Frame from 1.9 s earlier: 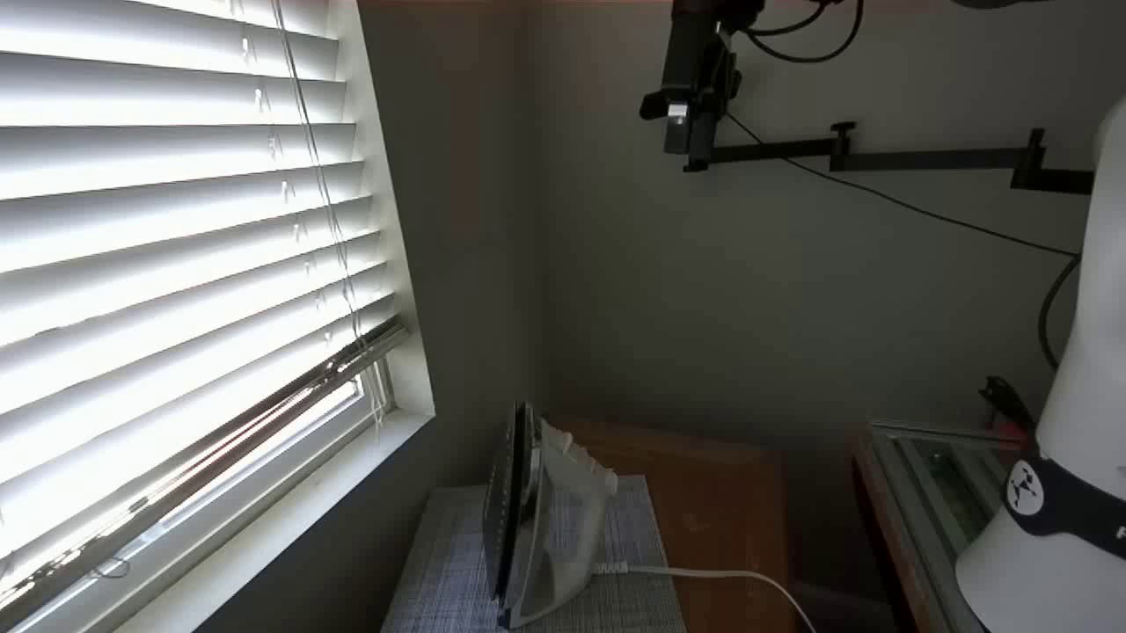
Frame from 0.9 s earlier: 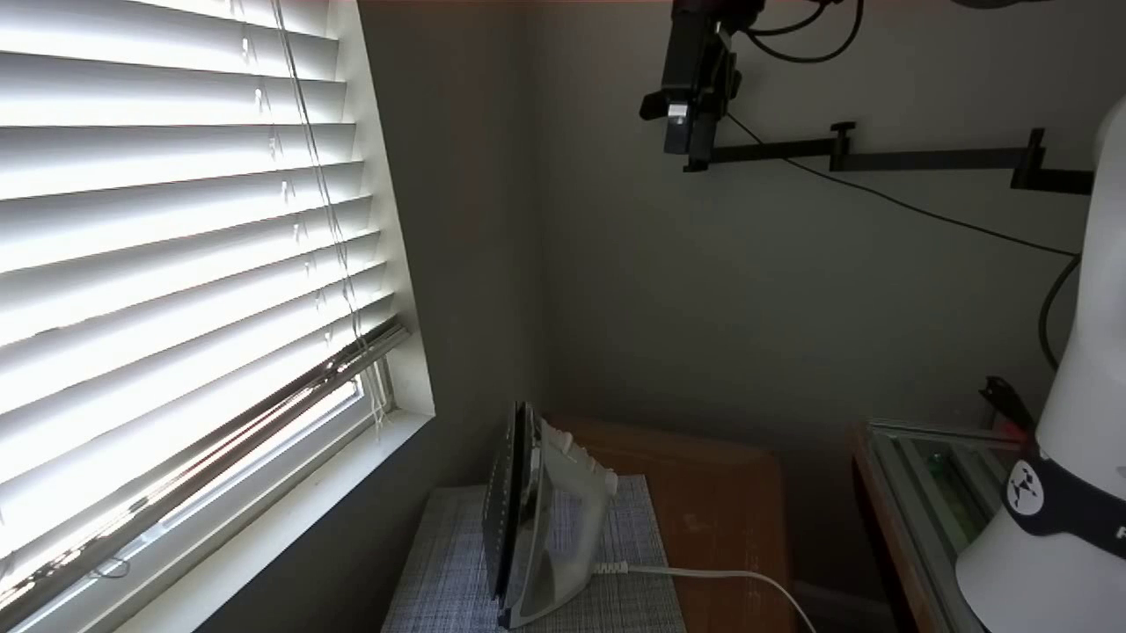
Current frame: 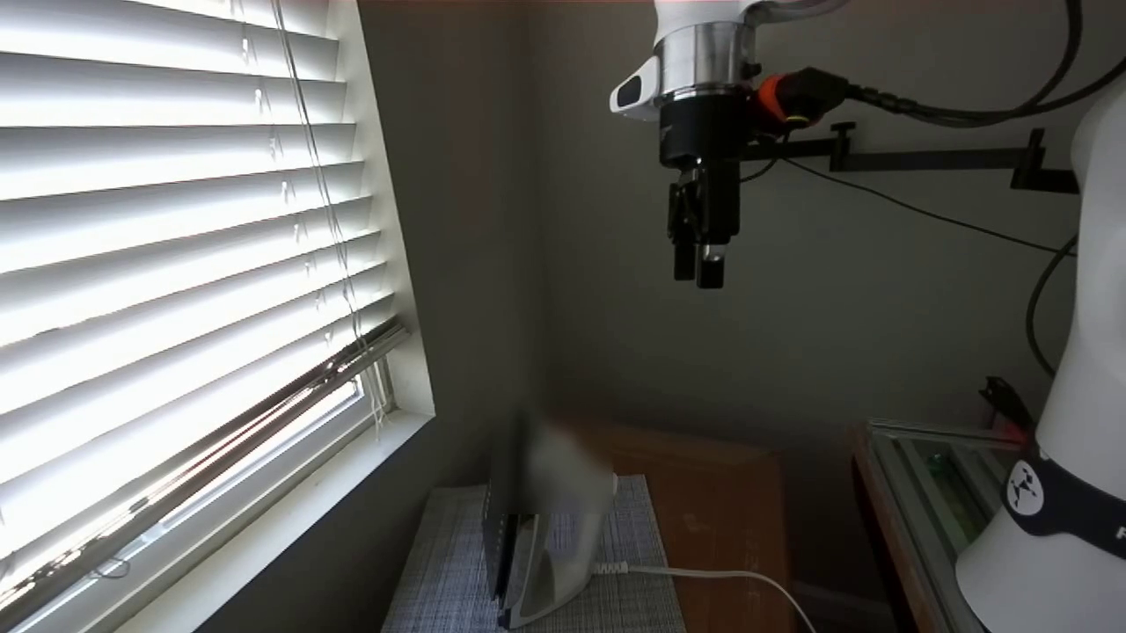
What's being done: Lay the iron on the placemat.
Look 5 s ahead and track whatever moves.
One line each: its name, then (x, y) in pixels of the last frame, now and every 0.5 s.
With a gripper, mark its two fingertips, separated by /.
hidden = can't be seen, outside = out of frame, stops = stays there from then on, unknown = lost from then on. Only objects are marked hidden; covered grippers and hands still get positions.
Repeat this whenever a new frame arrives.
gripper: (688, 279)/(710, 287) (617, 326)/(626, 348) (601, 384)/(605, 416) (600, 384)/(604, 416) (594, 390)/(604, 423) (608, 420)/(620, 455) (609, 444)/(624, 482) (602, 452)/(621, 491) (592, 458)/(609, 498) (570, 462)/(583, 501) (572, 477)/(586, 518)

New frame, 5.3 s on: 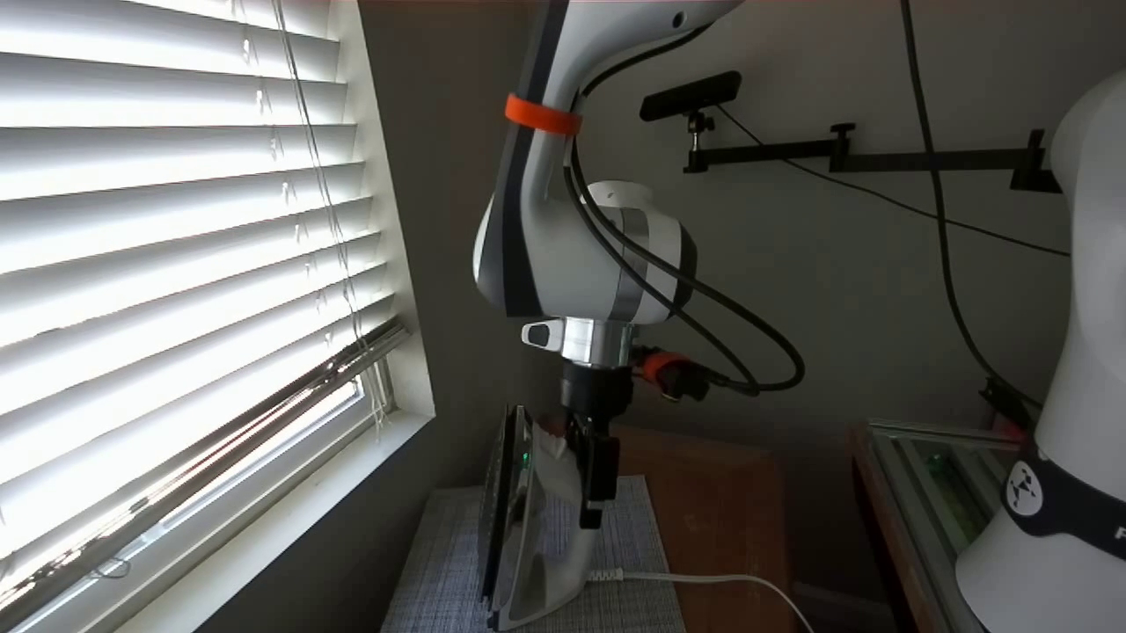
white clothes iron: (537, 520) (534, 518) (532, 515) (530, 512) (528, 510) (524, 508) (523, 503) (528, 498) (540, 492) (553, 486) (574, 489)
grey woven placemat: (535, 578) (535, 578) (535, 578) (535, 578) (535, 578) (537, 578) (544, 576) (553, 573) (558, 571) stops
gripper: (576, 482)/(591, 522) (570, 481)/(584, 518) (569, 485)/(582, 516) (568, 492)/(574, 508) (562, 490)/(567, 504) (549, 494)/(553, 504) (542, 491)/(543, 494) (544, 488)/(546, 491) (549, 471)/(552, 474) (566, 464)/(570, 467) (592, 467)/(597, 470)

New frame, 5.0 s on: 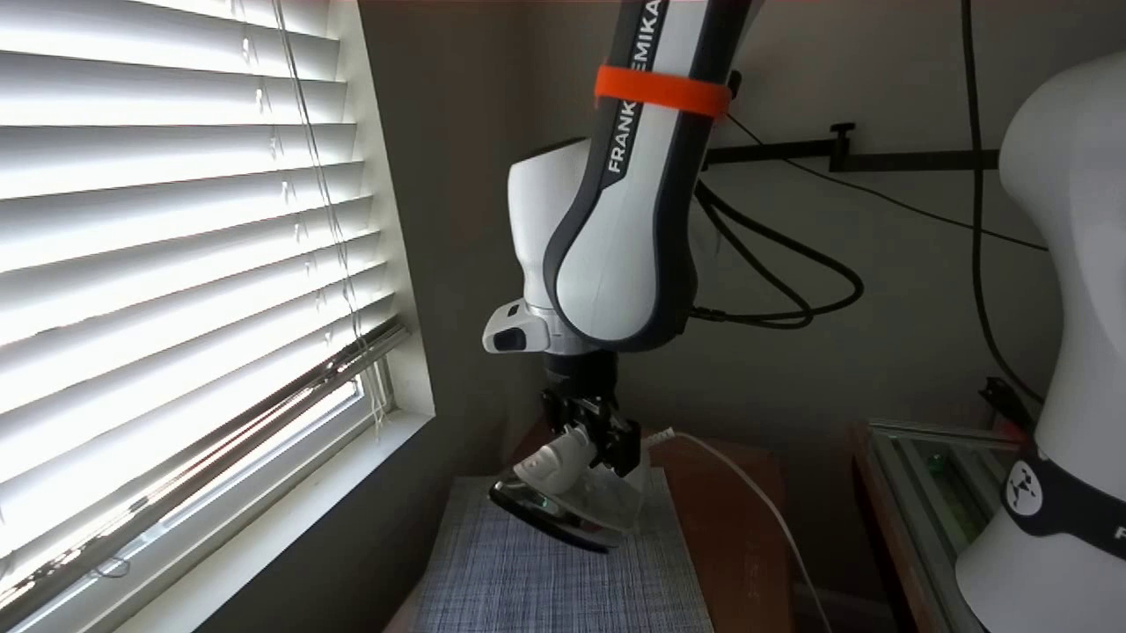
white clothes iron: (574, 489) (575, 452) (579, 448) (585, 489) (590, 529) (594, 544) (596, 554) stops
gripper: (592, 467)/(597, 470) (589, 429)/(594, 432) (593, 426)/(598, 428) (599, 437)/(604, 439) (607, 509)/(612, 511) (592, 499)/(606, 507) (567, 480)/(607, 505) (544, 454)/(590, 489) (517, 395)/(549, 432) (525, 342)/(543, 374) (542, 320)/(556, 350)

